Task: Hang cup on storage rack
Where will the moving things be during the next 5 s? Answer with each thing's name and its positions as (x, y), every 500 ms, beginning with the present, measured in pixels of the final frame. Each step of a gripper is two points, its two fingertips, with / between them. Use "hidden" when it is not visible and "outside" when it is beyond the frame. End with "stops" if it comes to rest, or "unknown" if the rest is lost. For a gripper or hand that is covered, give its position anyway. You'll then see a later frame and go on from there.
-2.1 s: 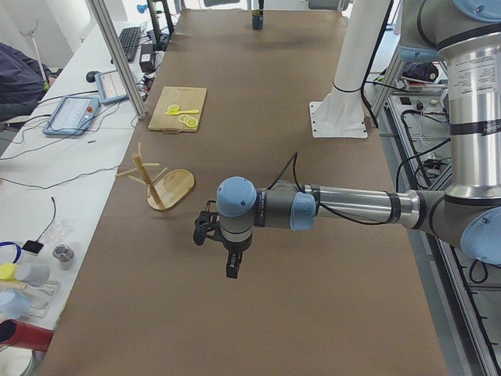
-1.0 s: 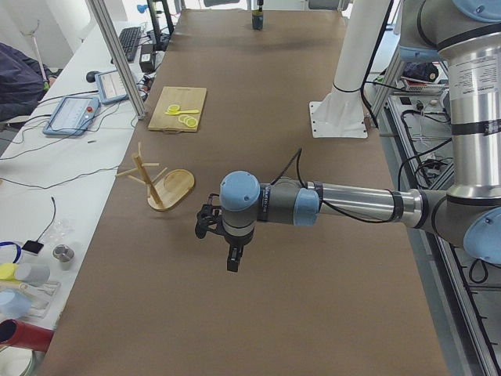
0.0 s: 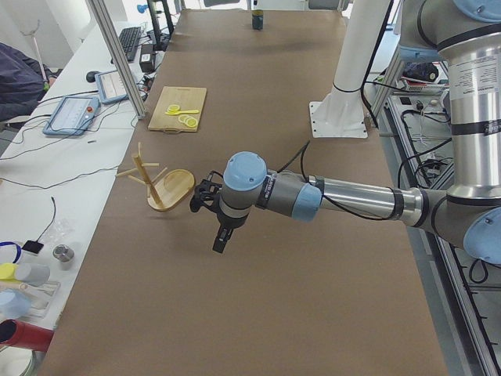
robot's left gripper: (220, 247)/(232, 222) (208, 241)/(223, 218) (211, 247)/(227, 224) (218, 252)/(234, 229) (225, 255)/(242, 232) stops
robot's right gripper: (255, 6)/outside (258, 6)/outside (262, 8)/(260, 2) (265, 8)/(264, 2) (261, 8)/(260, 2) (260, 9)/(258, 2) (259, 11)/(258, 5) (259, 13)/(257, 8) (259, 14)/(257, 10) (257, 13)/(257, 13) (252, 12)/(252, 11)

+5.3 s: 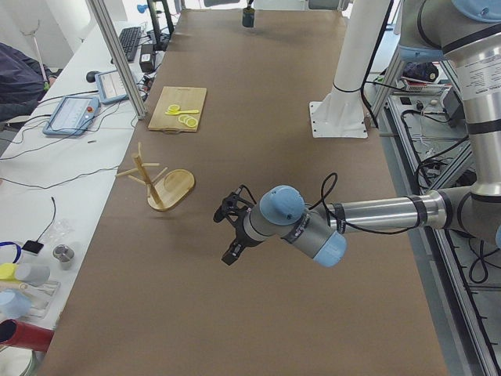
dark teal cup: (248, 18) (241, 17) (234, 16) (233, 29) (231, 41) (233, 55) (241, 73) (244, 89) (246, 105) (248, 109) (249, 111)
robot's right gripper: (248, 11)/(248, 10) (243, 8)/(243, 8) (237, 9)/(237, 9) (233, 21)/(233, 21) (234, 31)/(234, 31) (236, 48)/(237, 48) (245, 65)/(246, 64) (249, 80)/(250, 80) (252, 96)/(253, 96) (255, 101)/(256, 101) (254, 103)/(256, 102)

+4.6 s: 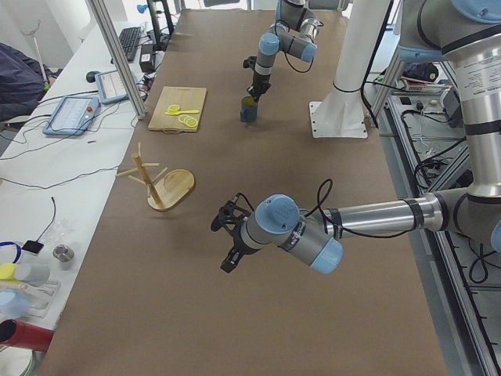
robot's left gripper: (226, 264)/(242, 240) (225, 263)/(241, 239) (223, 262)/(239, 239) (219, 257)/(237, 235) (213, 230)/(233, 211) (214, 199)/(233, 181) (212, 173)/(228, 156) (219, 154)/(233, 140) (229, 142)/(241, 130) (231, 135)/(243, 123) (235, 130)/(246, 119)
robot's right gripper: (255, 102)/(256, 101) (253, 103)/(257, 101) (243, 96)/(255, 90) (231, 75)/(242, 68) (222, 59)/(230, 50) (222, 34)/(226, 26) (233, 12)/(234, 5) (245, 7)/outside (249, 7)/(249, 0) (248, 8)/(249, 1) (244, 11)/(245, 5)

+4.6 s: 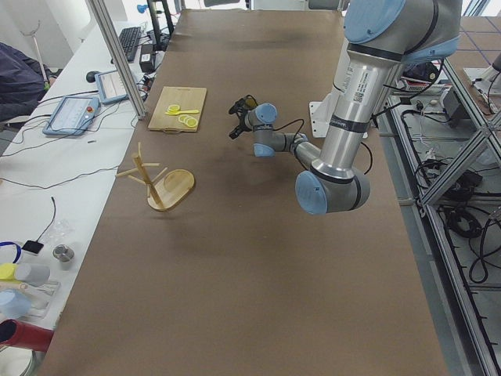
dark teal cup: (250, 111) (250, 111) (250, 111) (250, 111) (250, 111) (250, 111) (250, 109) (250, 108) (250, 104) (250, 100) (245, 94)
robot's left gripper: (232, 134)/(243, 123) (235, 130)/(247, 119) (239, 132)/(250, 121) (241, 128)/(248, 121) (241, 125)/(246, 120) (241, 123)/(246, 118) (242, 120)/(247, 115) (244, 117)/(247, 114) (244, 114)/(247, 112) (245, 111)/(245, 111) (243, 106)/(244, 106)

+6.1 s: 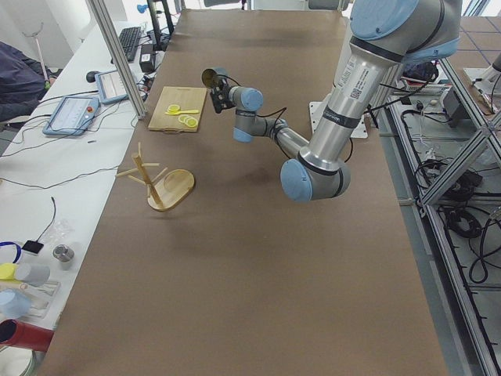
dark teal cup: (214, 78) (198, 83) (181, 89) (163, 105) (147, 120) (142, 129) (141, 133) (142, 140) (142, 146) (141, 149) (140, 151)
robot's left gripper: (219, 93)/(219, 92) (203, 95)/(202, 94) (195, 101)/(195, 100) (184, 114)/(183, 114) (165, 126)/(164, 126) (162, 132)/(161, 132) (160, 136)/(159, 136) (161, 145)/(160, 145) (162, 151)/(161, 151) (163, 154)/(162, 154) (165, 155)/(161, 155)

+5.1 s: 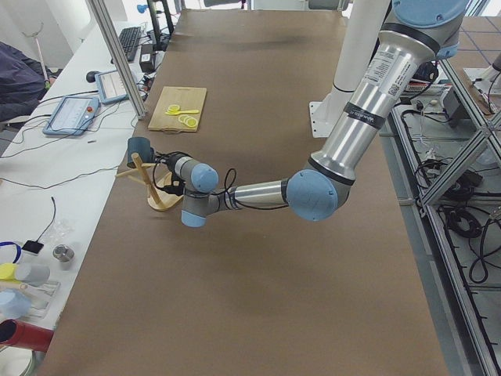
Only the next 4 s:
robot's left gripper: (168, 156)/(159, 154) (176, 156)/(154, 152) (183, 147)/(162, 142) (195, 133)/(175, 125) (215, 135)/(203, 116) (220, 159)/(223, 136) (215, 186)/(228, 164) (203, 216)/(221, 198) (188, 246)/(209, 231)

